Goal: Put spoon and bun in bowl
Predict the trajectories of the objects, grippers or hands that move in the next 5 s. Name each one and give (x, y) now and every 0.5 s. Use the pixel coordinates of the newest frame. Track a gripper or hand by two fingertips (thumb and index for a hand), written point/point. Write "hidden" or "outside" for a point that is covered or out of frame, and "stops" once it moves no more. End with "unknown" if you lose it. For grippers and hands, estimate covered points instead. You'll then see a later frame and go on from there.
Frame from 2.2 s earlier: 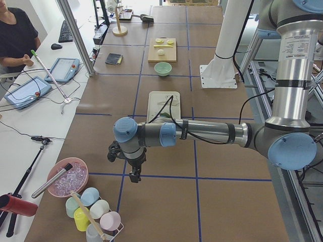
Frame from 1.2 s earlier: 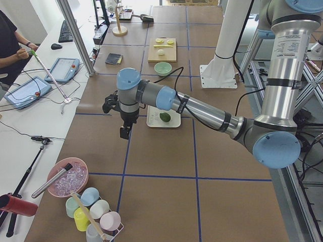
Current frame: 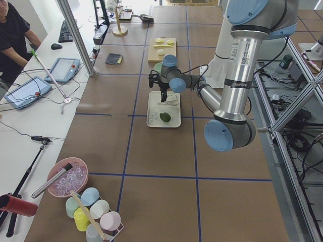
white spoon: (166, 103) (166, 103) (166, 103) (166, 103) (166, 101) (167, 99) (165, 90) (162, 81) (159, 72) (158, 68) hidden
left gripper: (163, 102)/(164, 100) (164, 105)/(165, 102) (165, 105)/(166, 103) (165, 106)/(166, 104) (165, 104)/(165, 102) (164, 101)/(165, 99) (162, 92)/(163, 90) (161, 83)/(162, 81) (160, 74)/(161, 72) (158, 70)/(159, 68) (155, 71)/(156, 69)
right gripper: outside outside outside outside outside (154, 7)/(155, 5) (155, 14)/(156, 12) (155, 26)/(156, 24) (155, 38)/(156, 35) (156, 46)/(157, 43) (157, 49)/(158, 46)
hand on the left: (30, 65)/(31, 68) (28, 67)/(29, 70) (28, 60)/(30, 63) (28, 52)/(31, 55) (37, 48)/(41, 49) (49, 46)/(54, 45) (42, 40)/(49, 38) (36, 39)/(42, 39) (30, 38)/(35, 39) (27, 37)/(31, 39) (26, 37)/(31, 39)
hand on the right: (31, 47)/(29, 51) (31, 47)/(28, 51) (32, 48)/(28, 51) (32, 49)/(29, 52) outside outside outside outside outside (24, 36)/(20, 35) (24, 36)/(19, 35)

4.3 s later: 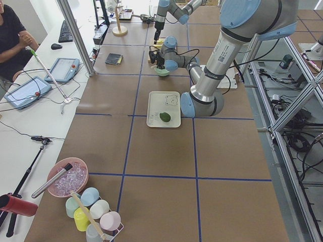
white bun: hidden hidden hidden hidden hidden hidden (161, 53) (162, 59) (163, 64) (164, 67) (164, 67)
left gripper: (159, 69)/(160, 67) (156, 71)/(157, 68) (153, 72)/(154, 70) (150, 74)/(151, 71) (144, 84)/(145, 82) (138, 95)/(139, 93) (132, 107)/(134, 104) (126, 120)/(128, 118) (125, 131)/(127, 128) (127, 140)/(129, 137) (126, 151)/(128, 148)
right gripper: (155, 44)/(156, 42) (156, 47)/(157, 45) (158, 50)/(159, 47) (159, 53)/(160, 50) (159, 54)/(160, 51) (159, 55)/(160, 52) (159, 57)/(160, 53) (160, 61)/(161, 58) (161, 63)/(162, 60) (160, 61)/(161, 58) (158, 49)/(158, 46)
hand on the left: (27, 37)/(31, 39) (26, 37)/(31, 39) (26, 36)/(31, 39) (25, 36)/(31, 39) (26, 37)/(32, 40) (28, 38)/(33, 41) (29, 39)/(34, 42) (28, 37)/(33, 40) (25, 34)/(30, 37) (21, 31)/(27, 34) (25, 39)/(30, 42)
hand on the right: (24, 36)/(20, 35) (24, 36)/(20, 35) (24, 35)/(19, 34) (23, 35)/(19, 34) (24, 36)/(21, 36) (25, 38)/(22, 38) (26, 39)/(24, 40) (26, 37)/(23, 38) (28, 42)/(26, 43) (33, 49)/(31, 52) (33, 49)/(31, 52)

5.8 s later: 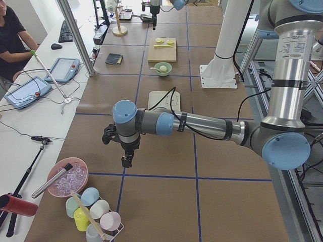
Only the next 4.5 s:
left gripper: (126, 168)/(128, 165) (131, 174)/(133, 171) (132, 175)/(134, 172) stops
right gripper: (154, 30)/(154, 28) (153, 16)/(154, 14) outside outside outside outside outside outside outside outside
hand on the right: (33, 49)/(31, 53) (33, 49)/(31, 52) (33, 49)/(31, 52) (33, 49)/(31, 52) (33, 49)/(31, 52) (33, 49)/(31, 52) (33, 49)/(31, 52) (34, 48)/(32, 52) (32, 47)/(34, 50) (31, 46)/(36, 49)

